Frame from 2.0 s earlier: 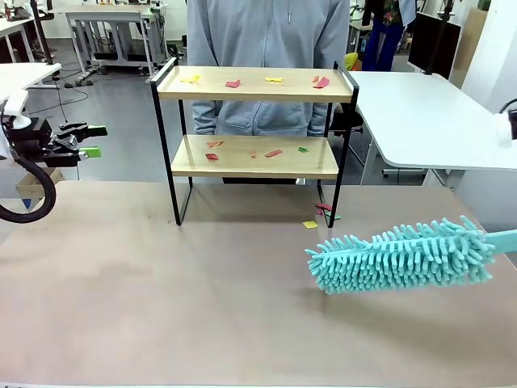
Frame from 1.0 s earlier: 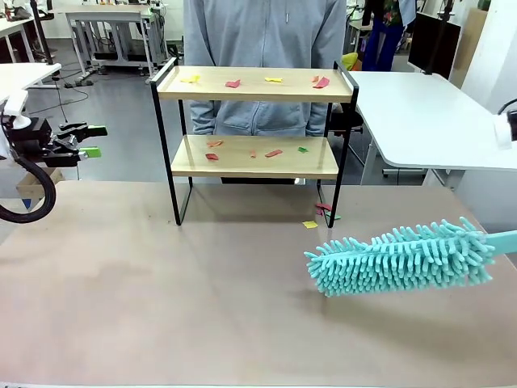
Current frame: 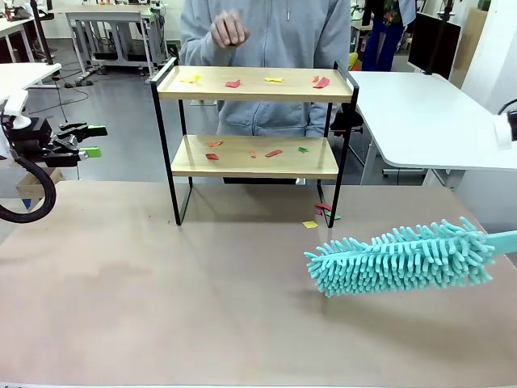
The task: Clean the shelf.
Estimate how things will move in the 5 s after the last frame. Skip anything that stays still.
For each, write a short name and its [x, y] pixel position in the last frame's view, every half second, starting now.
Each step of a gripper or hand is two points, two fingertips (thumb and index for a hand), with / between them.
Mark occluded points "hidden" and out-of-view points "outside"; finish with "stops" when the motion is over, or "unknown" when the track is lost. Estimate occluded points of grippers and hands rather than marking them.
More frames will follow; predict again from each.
turquoise duster: [420, 257] [420, 257] [420, 257] [420, 257] [362, 188] [319, 147] [275, 106] [232, 66] [186, 34] [187, 47] [182, 48]
human hand: [248, 35]/[243, 41] [245, 61]/[239, 70] [246, 61]/[240, 70] [245, 61]/[239, 70] [244, 60]/[238, 70] outside outside outside outside outside outside
robot's right gripper: outside outside outside outside [496, 188]/[496, 192] [383, 127]/[377, 128] [305, 101]/[296, 100] [292, 88]/[283, 88] [217, 62]/[207, 61] [197, 75]/[188, 75] [171, 70]/[162, 70]

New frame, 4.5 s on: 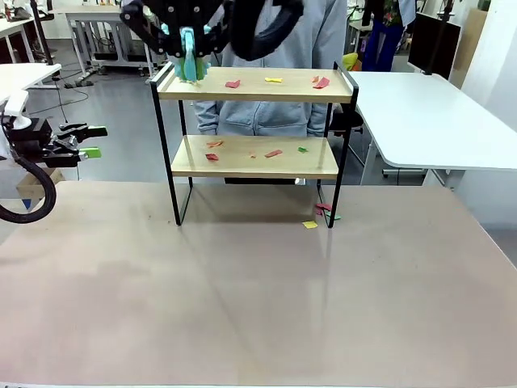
turquoise duster: [187, 47] [182, 48] [176, 49] [177, 52] [187, 58] [197, 64] [239, 65] [287, 65] [336, 65] [334, 65] [346, 44]
yellow paper scrap: [191, 79] [191, 79] [191, 79] [191, 79] hidden hidden hidden hidden hidden hidden [356, 133]
red paper scrap: [233, 83] [233, 83] [233, 83] [233, 83] [233, 83] [233, 83] hidden hidden hidden [326, 145] [315, 150]
yellow paper strip: [274, 79] [274, 79] [274, 79] [274, 79] [274, 79] [274, 79] hidden hidden hidden hidden [343, 80]
long red paper scrap: [322, 82] [322, 82] [322, 82] [322, 82] [322, 82] [322, 82] [331, 95] [344, 111] [356, 126] [384, 202] [395, 232]
robot's right gripper: [197, 75]/[188, 75] [171, 70]/[162, 70] [169, 67]/[161, 66] [171, 85]/[163, 84] [172, 92]/[165, 91] [188, 90]/[181, 89] [242, 83]/[235, 82] [301, 94]/[294, 94] [349, 94]/[341, 94] [344, 88]/[337, 87] [360, 66]/[352, 65]

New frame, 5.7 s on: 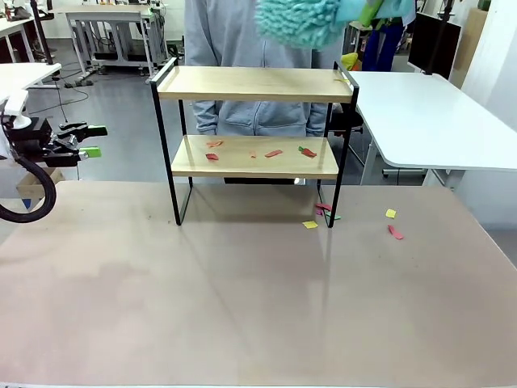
turquoise duster: [323, 13] [275, 34] [311, 133] [347, 233] [360, 251] [360, 248] [360, 248] [360, 248] [360, 248] [357, 246] [351, 243]
human hand: outside outside outside outside outside outside [249, 133]/[243, 140] [268, 130]/[264, 139] [282, 128]/[278, 138] stops
robot's right gripper: [370, 27]/[363, 26] [366, 54]/[362, 52] [419, 155]/[417, 156] [452, 246]/[451, 249] [469, 260]/[469, 264] [469, 258]/[468, 261] [469, 258]/[468, 261] [469, 258]/[468, 261] [469, 258]/[468, 261] [469, 258]/[468, 261] [458, 255]/[458, 258]

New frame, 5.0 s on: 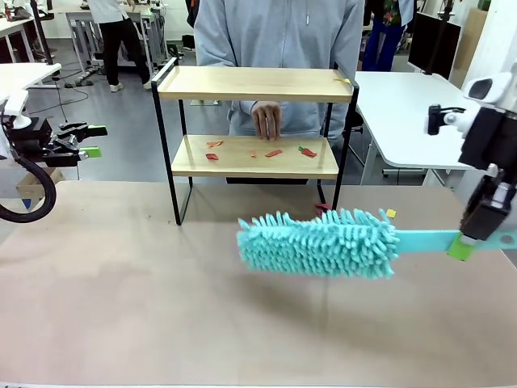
turquoise duster: [351, 243] [299, 206] [268, 175] [254, 166] [239, 156] [228, 149] [216, 142] [198, 139] [195, 143] [196, 150] [203, 151]
human hand: [279, 128]/[278, 138] [271, 110]/[265, 115] outside outside outside outside outside outside outside outside outside
robot's right gripper: [458, 255]/[458, 258] [381, 231]/[377, 233] [331, 213]/[325, 214] [329, 215]/[324, 216] [285, 200]/[279, 200] [246, 188]/[239, 188] [225, 166]/[218, 166] [197, 169]/[190, 168] [195, 169]/[189, 168] [196, 179]/[190, 178] [200, 177]/[194, 176]

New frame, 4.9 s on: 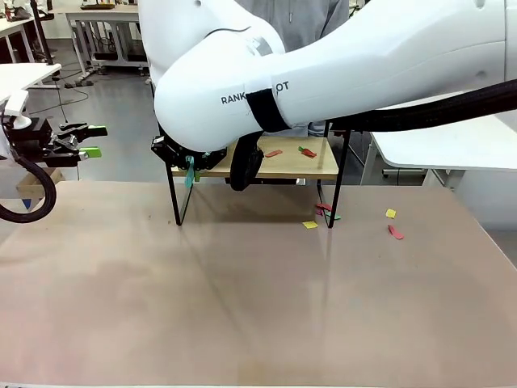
turquoise duster: [196, 151] [228, 150] [268, 152] [311, 150] [320, 148] [321, 141] [317, 133] [307, 133] [312, 180] [338, 226] [382, 259]
red paper scrap: [309, 153] [309, 153] hidden hidden hidden hidden [340, 212] [340, 212] hidden hidden [340, 212]
red paper strip: [274, 153] hidden hidden hidden [336, 214] [336, 214] [336, 214] [336, 214] hidden hidden [336, 214]
green paper scrap: [303, 150] hidden hidden hidden [330, 203] [330, 203] [330, 203] [330, 203] hidden hidden [330, 203]
robot's right gripper: [197, 178]/[191, 178] [231, 176]/[225, 175] [276, 182]/[270, 181] [325, 179]/[319, 178] [332, 175]/[325, 175] [329, 172]/[323, 172] [334, 155]/[328, 155] [349, 163]/[343, 164] [378, 192]/[374, 194] [436, 231]/[435, 234] [494, 248]/[495, 252]

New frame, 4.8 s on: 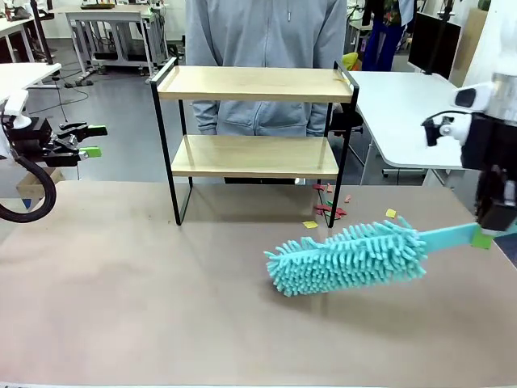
turquoise duster: [373, 254] [386, 261] [385, 262] [379, 256] [359, 235] [312, 192] [289, 176] [283, 176] [277, 171] stops
robot's left gripper: [102, 153]/[107, 132] [102, 153]/[107, 132] [102, 153]/[107, 132] [102, 153]/[107, 132] [102, 156]/[109, 133] [94, 166]/[103, 139] [88, 176]/[99, 150] [88, 180]/[99, 154] [110, 191]/[121, 166] [133, 193]/[145, 169] [166, 197]/[177, 172]
robot's right gripper: [480, 244]/[480, 248] [494, 249]/[495, 253] [493, 249]/[495, 253] [493, 249]/[495, 253] [460, 221]/[461, 225] [407, 189]/[409, 192] [382, 176]/[384, 180] [383, 178]/[385, 182] [371, 173]/[373, 176] stops

